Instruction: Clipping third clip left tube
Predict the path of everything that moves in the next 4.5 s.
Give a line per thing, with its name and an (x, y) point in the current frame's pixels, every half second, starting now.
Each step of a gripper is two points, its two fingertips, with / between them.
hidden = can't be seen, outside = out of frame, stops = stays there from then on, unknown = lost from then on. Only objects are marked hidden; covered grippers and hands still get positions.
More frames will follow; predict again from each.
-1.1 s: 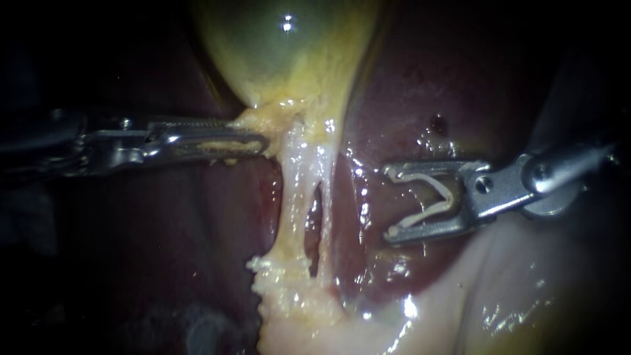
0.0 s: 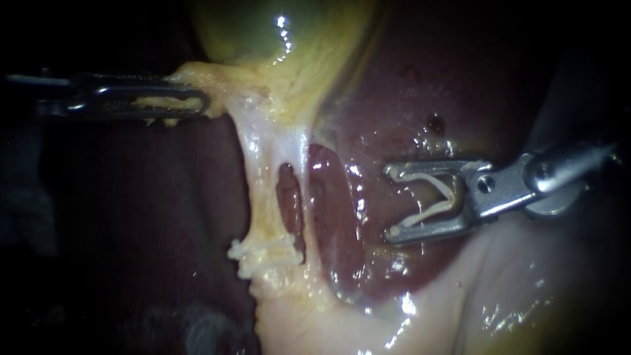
white surgical clip: (422, 202) (370, 211) (332, 211) (303, 206) (274, 201) (257, 194) (246, 187) (239, 183) (236, 179) (237, 175)
left gripper: (210, 103)/(204, 90) (214, 110)/(207, 97) (216, 113)/(209, 101) stops
right gripper: (385, 170)/(385, 240) (337, 182)/(332, 247) (308, 183)/(293, 244) (293, 178)/(264, 234) (277, 174)/(236, 224) (246, 171)/(219, 213) (221, 168)/(207, 206) (211, 164)/(199, 204) (206, 161)/(195, 199) (207, 158)/(196, 193)

